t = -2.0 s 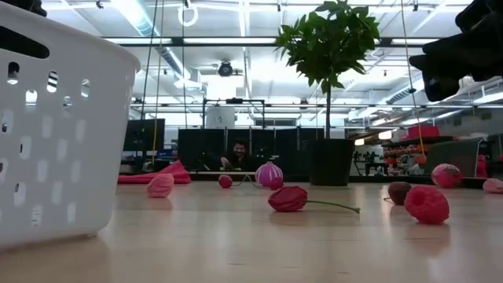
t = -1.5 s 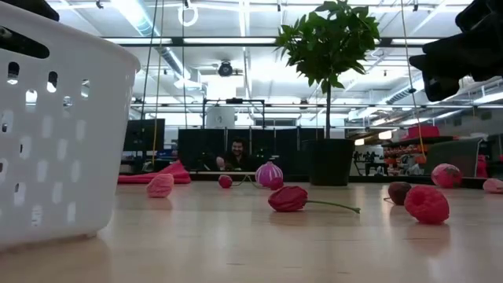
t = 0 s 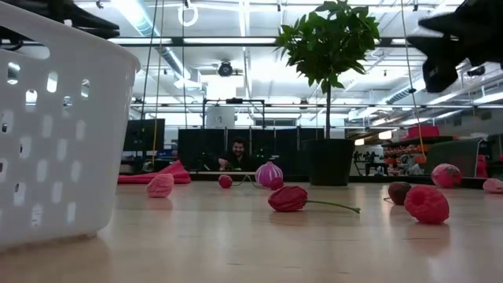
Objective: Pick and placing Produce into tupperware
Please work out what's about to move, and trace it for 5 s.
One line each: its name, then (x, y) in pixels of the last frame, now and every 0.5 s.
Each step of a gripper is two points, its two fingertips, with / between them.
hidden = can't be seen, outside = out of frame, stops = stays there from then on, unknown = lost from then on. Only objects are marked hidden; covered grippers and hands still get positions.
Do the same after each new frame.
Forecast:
robot's left gripper: (118, 28)/(118, 24) outside outside outside outside outside outside outside stops
robot's right gripper: (417, 18)/(405, 34) outside outside (355, 18)/(355, 22) (424, 55)/(427, 57) (404, 53)/(401, 53) (413, 63)/(420, 65) (436, 119)/(472, 117) (418, 131)/(455, 132) (403, 129)/(436, 132) (378, 113)/(406, 120)

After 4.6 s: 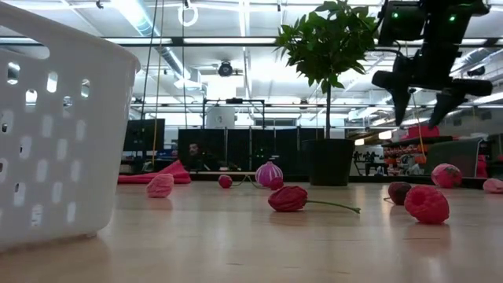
pink dragon fruit: (446, 175) (446, 175) (446, 175) (446, 175) (446, 175) (446, 175) (441, 176) (435, 176) (426, 172) (416, 160) (403, 143)
robot's right gripper: (396, 126)/(428, 129) (378, 113)/(406, 118) (394, 124)/(425, 128) (422, 135)/(459, 135) (432, 156)/(471, 157) (437, 171)/(477, 171) (438, 180)/(476, 178) (419, 190)/(451, 191) (418, 188)/(445, 189) (405, 181)/(430, 183) (386, 152)/(408, 160)

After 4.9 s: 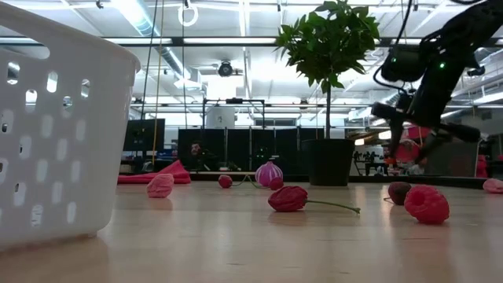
pink dragon fruit: (407, 151) (385, 112) (364, 73) (326, 31) (262, 4) hidden hidden hidden hidden hidden (49, 38)
robot's right gripper: (390, 157)/(412, 164) (378, 140)/(399, 153) (346, 68)/(354, 96) (317, 14)/(314, 48) outside/(237, 6) outside outside outside outside outside outside/(41, 55)

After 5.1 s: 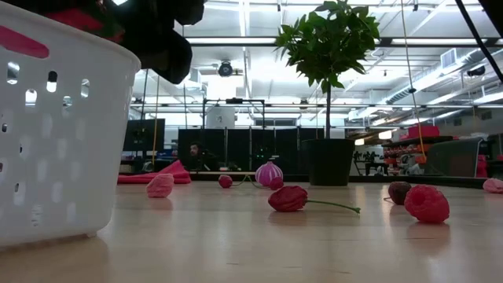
pink dragon fruit: (49, 38) (56, 46) (43, 55) (37, 132) (25, 173) (22, 179) stops
white perforated plastic basket: (63, 129) (65, 129) (71, 130) (86, 130) stops
robot's right gripper: outside/(44, 58) (24, 22)/(63, 74) outside/(43, 71) outside/(24, 88) outside/(15, 43) outside outside outside outside outside outside

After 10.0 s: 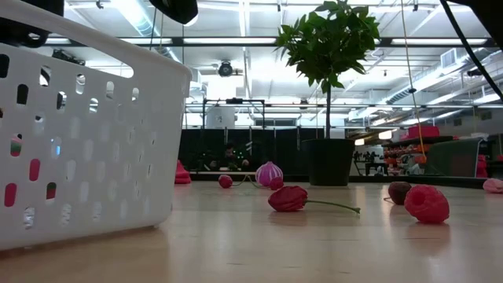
robot's left gripper: outside outside outside outside outside outside outside (1, 105)/outside outside outside outside

